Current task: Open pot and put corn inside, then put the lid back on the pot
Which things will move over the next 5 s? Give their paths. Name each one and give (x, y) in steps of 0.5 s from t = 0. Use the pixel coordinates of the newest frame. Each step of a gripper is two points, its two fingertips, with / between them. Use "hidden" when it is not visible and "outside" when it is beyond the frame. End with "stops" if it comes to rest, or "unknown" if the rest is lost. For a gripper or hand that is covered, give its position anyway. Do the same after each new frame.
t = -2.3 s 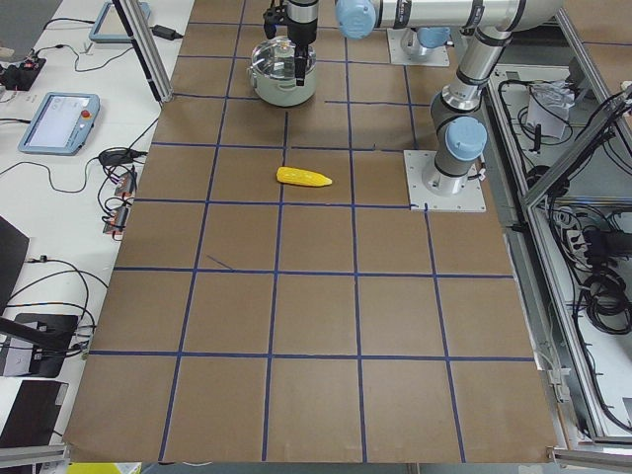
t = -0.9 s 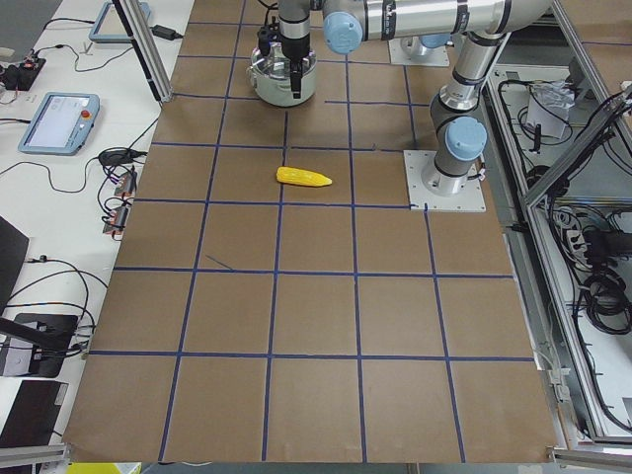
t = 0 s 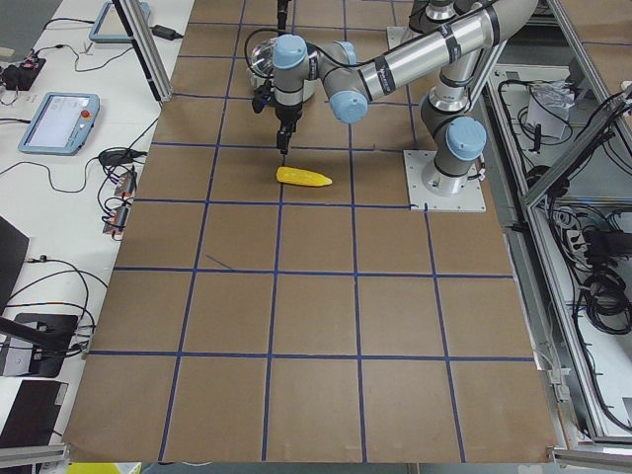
yellow corn cob: (302, 177) (302, 177) (302, 177) (302, 177) (302, 177) (302, 178) (301, 179) (301, 175) (299, 144) (297, 96) (295, 48)
glass pot lid: (283, 57) (283, 57) (283, 57) (283, 57) (283, 57) (283, 45) (281, 26) (286, 9) hidden hidden hidden
robot's left gripper: (285, 153)/(292, 133) (283, 165)/(294, 145) (290, 172)/(298, 151) (292, 180)/(299, 159) (292, 187)/(298, 167) (289, 190)/(295, 170) (290, 186)/(293, 177) (288, 181)/(289, 176) (288, 151)/(288, 146) (285, 94)/(285, 89) (286, 54)/(286, 50)
robot's right gripper: (281, 37)/(282, 23) (280, 51)/(281, 36) (280, 53)/(281, 39) (283, 54)/(283, 41) (283, 54)/(284, 44) (283, 53)/(284, 44) (280, 39)/(281, 31) outside outside outside outside

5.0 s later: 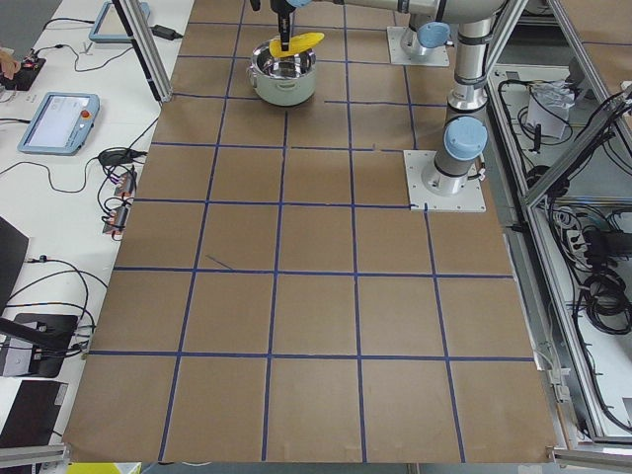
yellow corn cob: (295, 44) (287, 41) (283, 46) (283, 57) (283, 69) stops
glass pot lid: hidden hidden hidden hidden hidden hidden hidden (294, 13) (288, 26) (283, 40) (279, 51)
robot's left gripper: (285, 52)/(285, 48) (273, 42)/(274, 38) (270, 49)/(272, 46) (268, 55)/(270, 51) (268, 60)/(274, 48) (261, 62)/(269, 48) (252, 75)/(263, 59) (288, 85)/(297, 66) (305, 85)/(311, 64) (296, 77)/(303, 55) (294, 76)/(301, 54)
robot's right gripper: outside outside outside outside outside outside outside (289, 7)/outside (282, 31)/(283, 23) (278, 38)/(279, 30) (279, 45)/(279, 37)

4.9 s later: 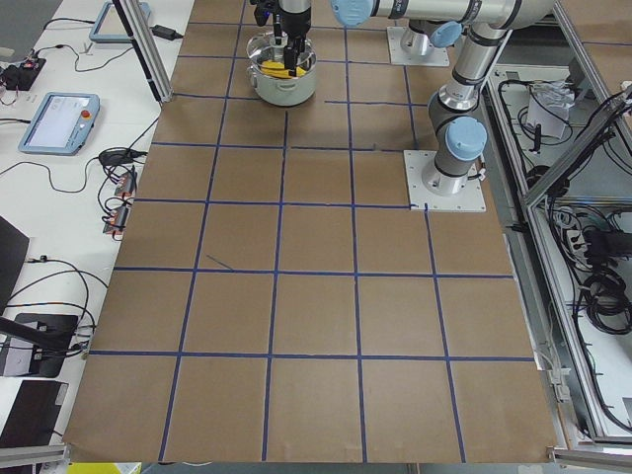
robot's right gripper: (279, 44)/(279, 36) (280, 47)/(280, 39) (281, 49)/(281, 40) (282, 50)/(282, 42) (283, 51)/(283, 42) (283, 51)/(282, 42) (283, 52)/(282, 36) (274, 38)/(274, 22) (270, 7)/outside outside outside

